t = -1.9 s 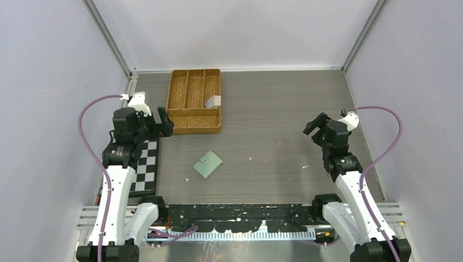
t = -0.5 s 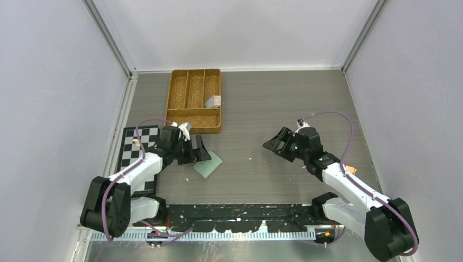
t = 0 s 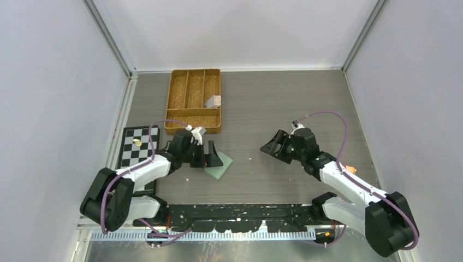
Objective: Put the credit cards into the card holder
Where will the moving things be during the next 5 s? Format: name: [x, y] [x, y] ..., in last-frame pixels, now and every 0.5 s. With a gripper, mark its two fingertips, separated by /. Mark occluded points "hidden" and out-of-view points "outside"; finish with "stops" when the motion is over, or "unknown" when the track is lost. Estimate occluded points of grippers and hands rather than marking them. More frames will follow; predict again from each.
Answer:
green card holder: [218, 165] [222, 166] [225, 165] [227, 164] [234, 167] [234, 167] stops
robot's left gripper: [208, 164]/[222, 163] [206, 157]/[221, 157] [202, 174]/[217, 169] [212, 172]/[225, 167] [221, 161]/[233, 157] [216, 159]/[226, 157] [218, 163]/[227, 161] [224, 163]/[227, 162] stops
robot's right gripper: [261, 149]/[272, 155] [250, 146]/[257, 148] [230, 153]/[237, 154] [226, 157]/[234, 157] [241, 166]/[250, 167] [239, 157]/[249, 158] [233, 157]/[240, 159] [230, 155]/[236, 157] [232, 155]/[235, 157] [234, 155]/[235, 156] [236, 156]/[236, 156]

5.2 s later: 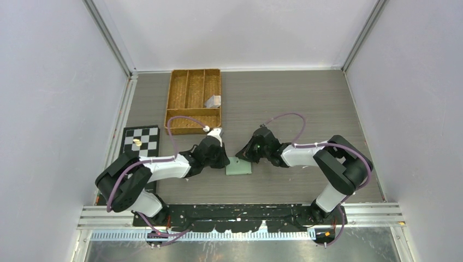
robot's right gripper: [236, 156]/[237, 156] [236, 156]/[236, 156] [238, 157]/[238, 157] [243, 154]/[247, 157] [247, 163]/[251, 164] [245, 164]/[249, 165] [242, 164]/[245, 165] [242, 164]/[243, 164] [239, 161]/[240, 161] [240, 160]/[240, 160] [244, 156]/[244, 156]

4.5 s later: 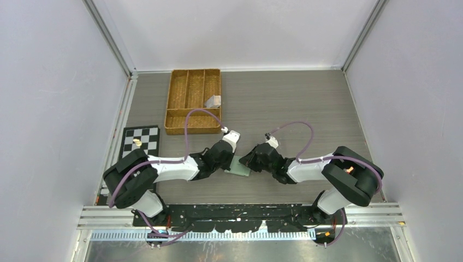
green card holder: [239, 166] [242, 165] [244, 164] [248, 167] [245, 177] [243, 180] [243, 180] [243, 180] [243, 180] [244, 179] [246, 177]
robot's left gripper: [231, 160]/[232, 160] [234, 159]/[235, 160] [236, 160]/[237, 160] [241, 163]/[241, 163] [235, 169]/[237, 170] [227, 170]/[236, 174] [226, 175]/[233, 178] [232, 175]/[233, 176] [232, 175]/[233, 176] [232, 176]/[233, 176] [235, 169]/[236, 170]
robot's right gripper: [240, 160]/[240, 160] [244, 156]/[244, 156] [246, 155]/[246, 155] [246, 149]/[246, 150] [256, 153]/[259, 156] [247, 165]/[251, 167] [245, 171]/[249, 173] [243, 171]/[246, 173] [241, 171]/[243, 173] [241, 171]/[241, 171] [249, 167]/[249, 168]

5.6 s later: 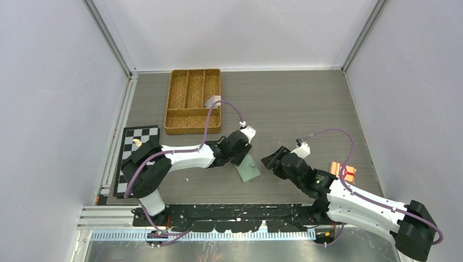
robot's left gripper: [234, 152]/[241, 157] [230, 166]/[239, 168] [233, 167]/[242, 168] [235, 168]/[242, 169] [238, 169]/[244, 169] [230, 162]/[241, 164] [219, 164]/[231, 165] [219, 163]/[230, 165] [215, 160]/[227, 160] [213, 160]/[224, 160] [220, 158]/[230, 162]
robot's right gripper: [263, 160]/[271, 165] [256, 165]/[264, 169] [253, 167]/[260, 170] [252, 169]/[256, 171] [247, 166]/[250, 168] [257, 157]/[258, 157] [254, 159]/[255, 159] [244, 162]/[251, 162] [237, 161]/[245, 161] [233, 155]/[240, 155] [234, 151]/[240, 151]

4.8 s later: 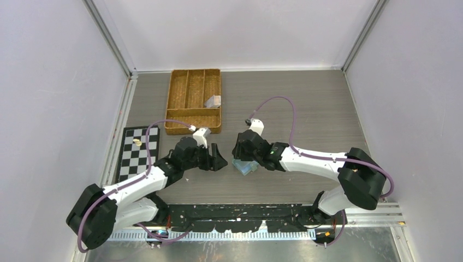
green card holder: [247, 162] [247, 162] [248, 161] [248, 161] [241, 159] [239, 161] [238, 162] [237, 162] [237, 163] [239, 168] [238, 169]
robot's left gripper: [216, 160]/[226, 162] [225, 155]/[234, 160] [233, 155]/[239, 159] [236, 154]/[236, 155] [227, 157]/[227, 157] [222, 161]/[223, 161] [221, 163]/[222, 163] [222, 164]/[222, 164] [222, 166]/[222, 166] [220, 167]/[223, 167] [210, 166]/[220, 167]
robot's right gripper: [233, 152]/[240, 152] [234, 150]/[241, 151] [234, 150]/[241, 150] [236, 149]/[243, 150] [243, 157]/[251, 159] [243, 159]/[252, 162] [242, 158]/[252, 163] [234, 155]/[244, 160] [224, 150]/[233, 154] stops

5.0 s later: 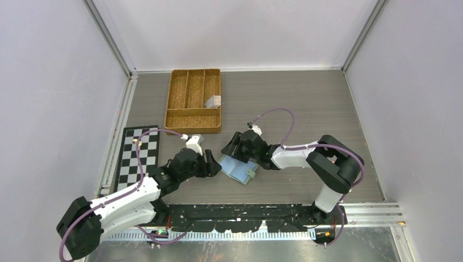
robot's left gripper: [211, 166]/[221, 166] [212, 164]/[223, 165] [220, 164]/[224, 164] [224, 164]/[225, 164] [220, 165]/[220, 165] [215, 170]/[216, 170] [205, 166]/[221, 166] [201, 124]/[219, 124] [210, 97]/[228, 100] [209, 99]/[226, 103] [212, 102]/[228, 105]
robot's right gripper: [222, 151]/[232, 155] [222, 150]/[232, 154] [224, 152]/[233, 156] [229, 160]/[239, 164] [233, 164]/[243, 168] [238, 166]/[248, 170] [236, 157]/[249, 160] [256, 140]/[270, 144] [262, 132]/[276, 137] stops

